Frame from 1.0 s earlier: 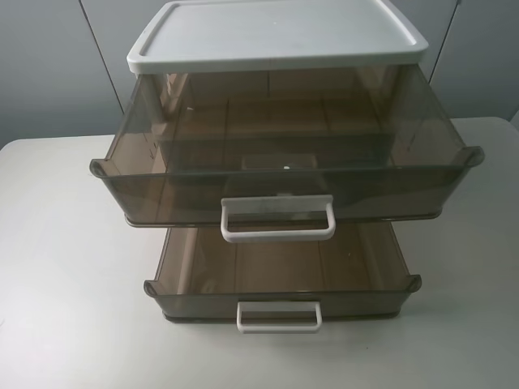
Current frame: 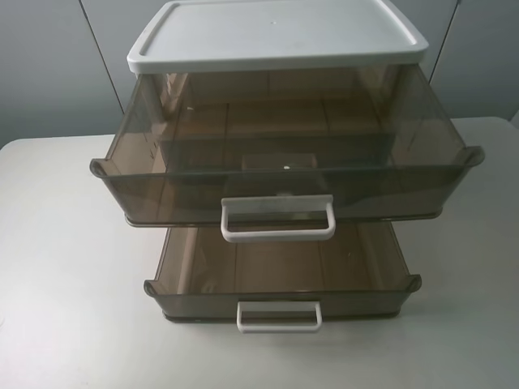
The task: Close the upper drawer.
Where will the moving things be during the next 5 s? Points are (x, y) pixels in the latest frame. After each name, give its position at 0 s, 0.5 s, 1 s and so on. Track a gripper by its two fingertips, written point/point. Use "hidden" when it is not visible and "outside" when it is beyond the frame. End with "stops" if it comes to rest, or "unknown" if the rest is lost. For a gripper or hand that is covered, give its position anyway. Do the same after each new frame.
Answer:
translucent brown drawer with white handle: (284, 150) (284, 150) (284, 150) (284, 150) (284, 147) (281, 118) (281, 119) (280, 118) (277, 98) (277, 89) (277, 89)
black robot gripper: outside outside (219, 227)/(328, 259) (226, 312)/(338, 353) (244, 338)/(308, 369) (266, 243)/(300, 267) (234, 274)/(289, 302) (236, 317)/(273, 339) (255, 229)/(280, 241) (256, 195)/(282, 203) (329, 205)/(409, 198)

